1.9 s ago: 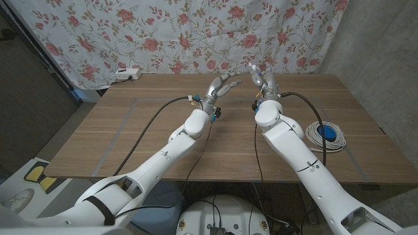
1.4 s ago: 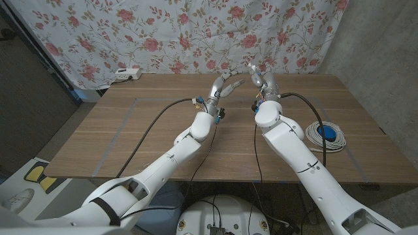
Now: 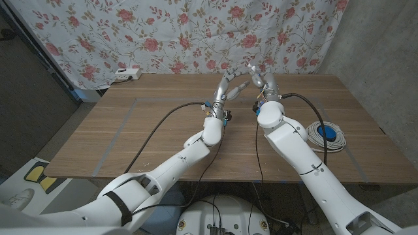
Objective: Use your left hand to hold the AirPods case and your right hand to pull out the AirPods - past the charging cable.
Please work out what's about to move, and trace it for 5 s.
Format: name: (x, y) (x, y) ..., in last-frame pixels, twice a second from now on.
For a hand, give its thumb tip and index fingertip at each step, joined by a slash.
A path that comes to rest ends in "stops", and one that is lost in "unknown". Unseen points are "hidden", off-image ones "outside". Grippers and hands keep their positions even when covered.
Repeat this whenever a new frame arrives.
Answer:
white AirPods case: (253, 69) (250, 69) (248, 69) (247, 70) (246, 70) (246, 70) (246, 70) (246, 70) (247, 70) (243, 72) (240, 72)
left robot hand: (250, 82)/(246, 71) (250, 83)/(243, 71) (249, 84)/(242, 70) (247, 84)/(241, 70) (246, 83)/(241, 70) (246, 82)/(241, 69) (245, 82)/(241, 69) (244, 82)/(241, 69) (244, 81)/(241, 69) (240, 79)/(238, 70) (238, 78)/(237, 71)
right robot hand: (251, 70)/(258, 69) (248, 71)/(255, 68) (246, 72)/(253, 68) (244, 72)/(251, 69) (243, 72)/(251, 69) (242, 73)/(250, 69) stops

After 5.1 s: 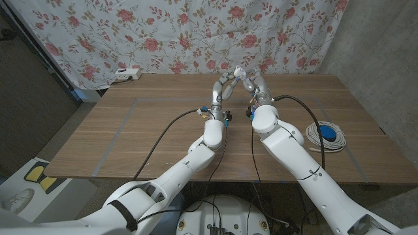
white AirPods case: (240, 72) (233, 69) (227, 66) (220, 64) (213, 63) (212, 66) (212, 67) (213, 68) (214, 70) (214, 73) (213, 75)
white AirPod earbud: hidden hidden hidden (224, 63) (217, 62) (216, 64) (216, 65) (217, 66) (217, 67) (217, 70) (216, 72)
left robot hand: (238, 78)/(237, 71) (231, 74)/(230, 69) (224, 70)/(223, 66) (217, 67)/(216, 64) (210, 67)/(210, 65) (208, 70)/(211, 68) (209, 72)/(212, 69) (210, 73)/(213, 71) (212, 75)/(214, 72) (211, 78)/(214, 75) (210, 80)/(213, 77)
right robot hand: (242, 76)/(250, 70) (245, 75)/(256, 71) (248, 74)/(261, 72) (252, 74)/(267, 72) (256, 74)/(271, 73) (257, 75)/(272, 73) (257, 76)/(272, 75) stops

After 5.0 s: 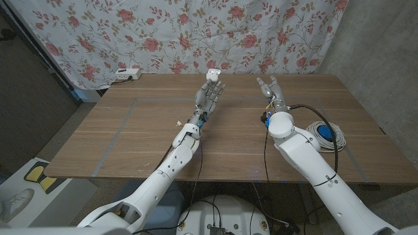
white AirPods case: (213, 75) (210, 75) (211, 74) (211, 72) (211, 70) (211, 69) stops
left robot hand: (210, 80)/(213, 77) (207, 80)/(210, 77) (207, 78)/(211, 76) (207, 77)/(211, 74) (208, 75)/(211, 72) (208, 73)/(211, 71) stops
right robot hand: (258, 78)/(272, 76) (259, 76)/(272, 74) (256, 68)/(267, 65) (253, 59)/(263, 55) (252, 54)/(259, 48) (249, 53)/(255, 45) (244, 52)/(249, 44) (238, 52)/(243, 40) (234, 53)/(237, 36) (228, 54)/(232, 35) (222, 54)/(226, 34)

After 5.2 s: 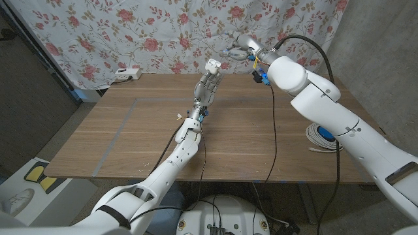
right robot hand: (220, 54)/(223, 33) (216, 55)/(219, 36) (213, 58)/(215, 39) (211, 60)/(213, 39) (209, 62)/(213, 44) (208, 63)/(213, 51) (207, 64)/(213, 54) (206, 64)/(213, 55) (206, 64)/(214, 57) stops

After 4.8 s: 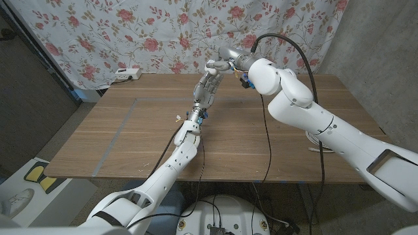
right robot hand: (207, 65)/(216, 59) (210, 65)/(216, 60) (212, 65)/(216, 61) (212, 65)/(216, 61) (213, 65)/(217, 61) (215, 66)/(217, 61) (216, 68)/(217, 62) (217, 67)/(218, 62) (218, 66)/(219, 61) (219, 65)/(221, 60) (223, 64)/(224, 59)

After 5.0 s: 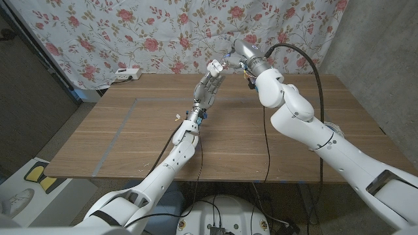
white AirPods case: (215, 68) (213, 67) (211, 65) (210, 64) (210, 63) (208, 63) (207, 63) stops
white AirPod earbud: (223, 63) (231, 63) (236, 68) (240, 74) (240, 80) (240, 87) (242, 92) (243, 95) (242, 100) (242, 102) (242, 106)
left robot hand: (210, 72)/(215, 70) (208, 71)/(213, 69) (206, 70)/(211, 67) (205, 69)/(210, 66) (204, 68)/(210, 65) (203, 67)/(208, 65) (202, 67)/(207, 65) stops
right robot hand: (223, 64)/(224, 59) (232, 61)/(231, 58) (237, 66)/(237, 63) (241, 72)/(240, 70) (242, 78)/(240, 77) (242, 85)/(240, 84) (244, 90)/(242, 89) (245, 94)/(243, 93) (244, 99)/(242, 97) (244, 101)/(242, 100) (244, 104)/(242, 103)

